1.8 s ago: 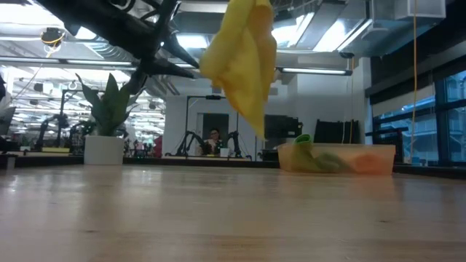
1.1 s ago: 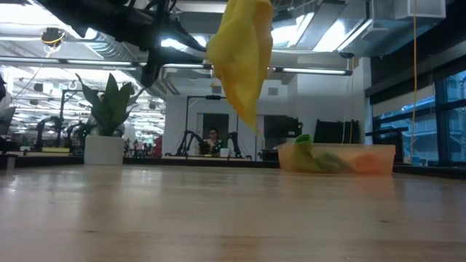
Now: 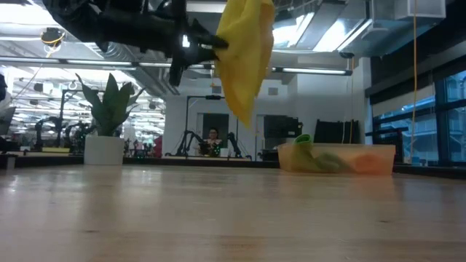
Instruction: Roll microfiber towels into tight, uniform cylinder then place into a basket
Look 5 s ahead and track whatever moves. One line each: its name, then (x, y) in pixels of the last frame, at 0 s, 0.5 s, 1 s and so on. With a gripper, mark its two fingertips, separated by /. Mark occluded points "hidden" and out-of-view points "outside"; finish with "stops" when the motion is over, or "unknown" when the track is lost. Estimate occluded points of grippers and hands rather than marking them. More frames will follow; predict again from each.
yellow microfiber towel: (245, 47) (243, 45) (229, 55) (220, 82) (211, 103) (203, 117) (195, 134) (186, 144) (182, 151) (180, 164) (170, 169)
robot's left gripper: (227, 55)/(229, 47) (228, 37)/(229, 36) outside (178, 28)/(178, 28) (175, 45)/(175, 45) (134, 76)/(134, 76) (89, 86)/(89, 86) (39, 115)/(39, 115) outside outside (5, 122)/(5, 122)
robot's right gripper: outside outside outside (268, 13)/(268, 14) (242, 51)/(243, 51) (252, 74)/(252, 75) (276, 113)/(276, 113) (281, 127)/(281, 127) (277, 139)/(277, 139) (284, 128)/(282, 138) (291, 90)/(287, 104)

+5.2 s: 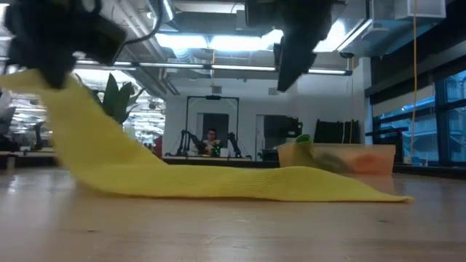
yellow microfiber towel: (164, 166) (205, 162) (246, 159) (276, 159) (299, 162) (299, 174) (300, 182) stops
robot's left gripper: (52, 91)/(52, 90) (145, 84)/(145, 84) (237, 85)/(237, 85) (323, 79)/(323, 79) (336, 98)/(336, 98) (340, 95)/(346, 85) (327, 75)/(333, 62) (204, 23)/(207, 15) outside outside outside
robot's right gripper: (285, 79)/(283, 90) (281, 41)/(280, 50) outside/(295, 6) outside outside outside outside outside (228, 42)/(225, 53) (210, 134)/(206, 136) (211, 151)/(206, 149)

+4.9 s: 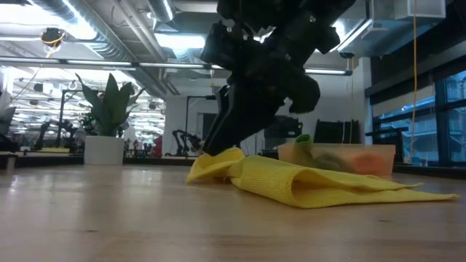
yellow microfiber towel: (300, 182) (299, 183) (297, 182) (295, 178) (293, 173) (296, 170) (311, 168) (316, 171) (320, 177) (323, 180) (323, 180)
robot's right gripper: (211, 151)/(207, 149) (212, 178)/(208, 173) (209, 176)/(208, 173) (206, 172)/(206, 172) (195, 142)/(195, 142) (232, 128)/(233, 128) (285, 127)/(285, 126) (290, 134)/(291, 134) (300, 137)/(304, 131) (348, 105)/(357, 106) (398, 128)/(414, 137)

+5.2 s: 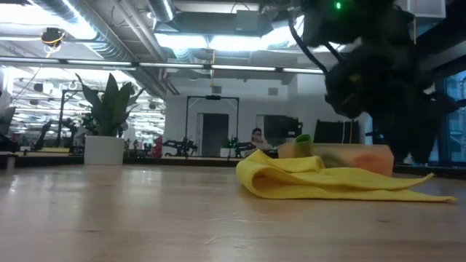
yellow microfiber towel: (323, 180) (323, 180) (321, 180) (332, 175) (341, 173) (342, 179) stops
robot's right gripper: (403, 155)/(422, 161) (413, 182)/(434, 190) (413, 188)/(415, 189) (372, 130)/(372, 131) (402, 131)/(403, 131) (426, 169)/(427, 169) (422, 168)/(424, 170) (414, 169)/(416, 170) (409, 154)/(426, 165) (327, 84)/(336, 95) (336, 114)/(331, 118)

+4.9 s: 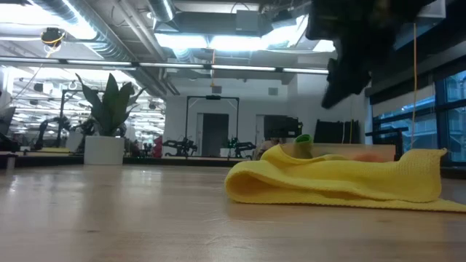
yellow microfiber towel: (342, 182) (342, 182) (342, 181) (342, 180) (343, 181) (351, 179) (352, 180) (352, 181) (350, 182) (349, 183) (329, 185)
robot's left gripper: outside outside outside outside outside outside outside outside outside (162, 2)/outside (160, 1)/outside
robot's right gripper: (326, 98)/(324, 105) (338, 158)/(330, 154) (320, 155)/(316, 149) (322, 160)/(319, 156) (341, 164)/(341, 164) (359, 148)/(360, 148) (370, 154)/(370, 153) (380, 139)/(384, 135) (363, 82)/(358, 93) (321, 142)/(322, 150) (346, 179)/(344, 182)

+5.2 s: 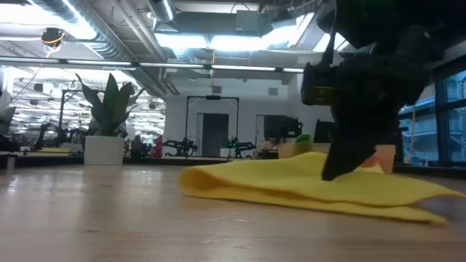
yellow microfiber towel: (315, 186) (302, 196) (302, 196) (302, 196) (302, 196) (305, 196) (307, 195) (307, 194) (309, 191) (316, 183) (323, 176)
robot's left gripper: (160, 1)/outside (161, 0)/outside (169, 15)/(165, 7) (175, 64)/(163, 57) (160, 116)/(137, 117) (155, 185)/(127, 195) (164, 194)/(138, 205) (144, 205)/(141, 206) (142, 178)/(141, 178) (183, 99)/(183, 99) (201, 98)/(200, 97)
robot's right gripper: (334, 185)/(332, 191) (318, 137)/(311, 154) (370, 94)/(345, 112) (464, 102)/(411, 128) (460, 197)/(395, 193) outside/(401, 210) outside/(397, 216) (432, 235)/(416, 229) (447, 207)/(445, 207) (457, 155)/(455, 156) (427, 134)/(427, 135)

